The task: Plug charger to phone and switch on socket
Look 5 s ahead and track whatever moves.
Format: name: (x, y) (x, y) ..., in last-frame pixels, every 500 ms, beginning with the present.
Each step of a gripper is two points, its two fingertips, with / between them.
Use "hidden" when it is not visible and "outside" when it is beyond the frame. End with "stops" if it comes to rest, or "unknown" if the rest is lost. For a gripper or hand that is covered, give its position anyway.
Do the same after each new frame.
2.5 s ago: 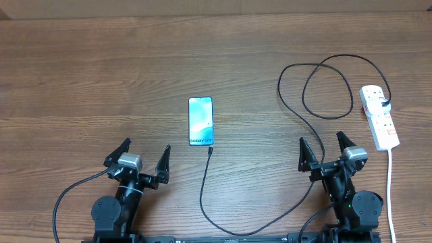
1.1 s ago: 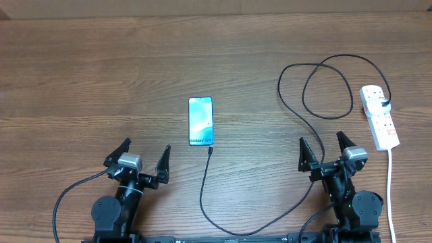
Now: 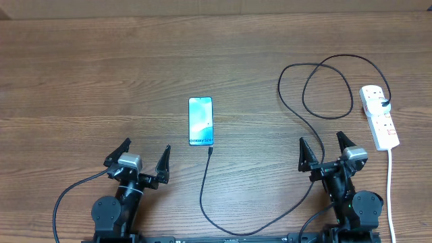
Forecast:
robot's left gripper: (132, 140)/(166, 147) (132, 140)/(166, 147) (132, 140)/(166, 147) (132, 140)/(166, 147) (132, 140)/(166, 147) (132, 140)/(166, 147) (137, 141)/(171, 150) (121, 133)/(161, 143) (137, 115)/(172, 113) (169, 99)/(177, 95) (183, 113)/(186, 112)

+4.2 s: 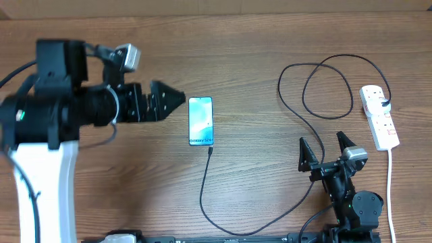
robot's left gripper: (151, 102)/(182, 97) (176, 101)/(176, 100) (180, 122)/(197, 118) (186, 133)/(218, 131) (190, 128)/(219, 126) (189, 118)/(219, 118) (188, 121)/(217, 121) (187, 117)/(217, 116) (183, 101)/(214, 98) (187, 114)/(217, 112) (188, 120)/(217, 117)

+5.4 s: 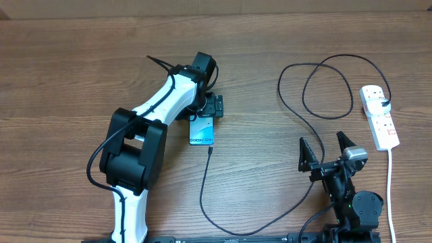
robot's left gripper: (188, 117)/(217, 114) (188, 117)/(217, 115) (186, 119)/(215, 117) (188, 122)/(217, 120) (193, 123)/(216, 121) (192, 123)/(217, 120) (189, 123)/(219, 120) (191, 121)/(218, 120) (196, 121)/(215, 120) stops

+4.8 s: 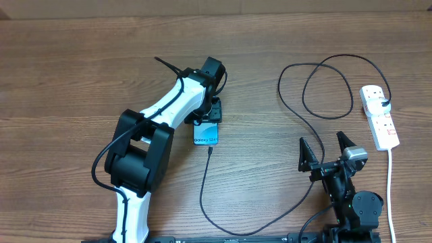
blue-screen smartphone: (205, 120) (205, 119) (211, 121) (216, 117) (223, 116) (229, 120) (234, 123) (238, 123) (240, 122) (238, 121) (237, 112)
robot's left gripper: (196, 121)/(214, 120) (195, 121)/(214, 120) (201, 123)/(220, 121) (208, 118)/(224, 112) (219, 119)/(233, 113) (227, 122)/(242, 117) (226, 123)/(243, 120) (231, 124)/(248, 120) (233, 124)/(250, 120) (228, 124)/(255, 119) (229, 117)/(255, 111)
robot's right gripper: (303, 139)/(337, 133) (303, 139)/(337, 133) (303, 139)/(337, 133) (296, 142)/(329, 131) (279, 146)/(300, 134) (262, 127)/(273, 135) (242, 137)/(250, 141) (236, 135)/(244, 139) (241, 133)/(241, 134) (241, 133)/(241, 133) (242, 125)/(242, 125)

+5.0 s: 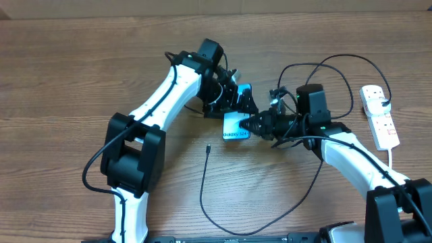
blue-screen smartphone: (237, 112) (239, 99) (241, 92) (242, 91) (244, 91) (245, 91) (246, 91) (229, 101) (206, 107) (197, 110) (195, 108)
robot's left gripper: (229, 117)/(255, 111) (247, 97)/(257, 90) (256, 89)/(258, 85) (258, 85)/(259, 83) (258, 85)/(259, 82) (258, 85)/(258, 84) (258, 85)/(258, 85) (243, 98)/(243, 98) (208, 103)/(208, 103) (202, 106)/(202, 106) (202, 104)/(202, 104)
robot's right gripper: (242, 125)/(242, 125) (243, 118)/(243, 118) (244, 104)/(244, 104) (244, 105)/(244, 105) (244, 108)/(244, 108) (247, 109)/(247, 109) (247, 109)/(247, 110) (244, 115)/(250, 121) (246, 132)/(257, 137) (226, 145)/(229, 145) (224, 145)/(232, 147)

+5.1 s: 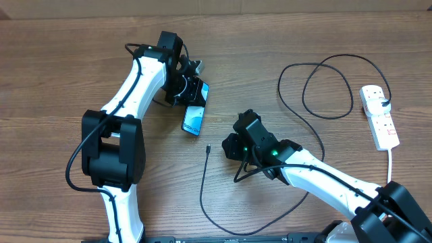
black charging cable: (303, 126) (303, 126) (303, 126) (303, 126) (303, 126) (304, 125) (309, 124) (316, 122) stops
robot's left gripper: (202, 104)/(202, 104) (202, 104)/(202, 104) (197, 102)/(197, 102) stops
robot's right gripper: (225, 144)/(234, 145) (226, 141)/(236, 144) (222, 137)/(229, 139) (212, 147)/(220, 147) (209, 149)/(215, 150) (208, 149)/(208, 149) (245, 134)/(245, 134) (267, 129)/(267, 129) (269, 140)/(271, 140) (265, 144)/(274, 143) (265, 146)/(275, 146)

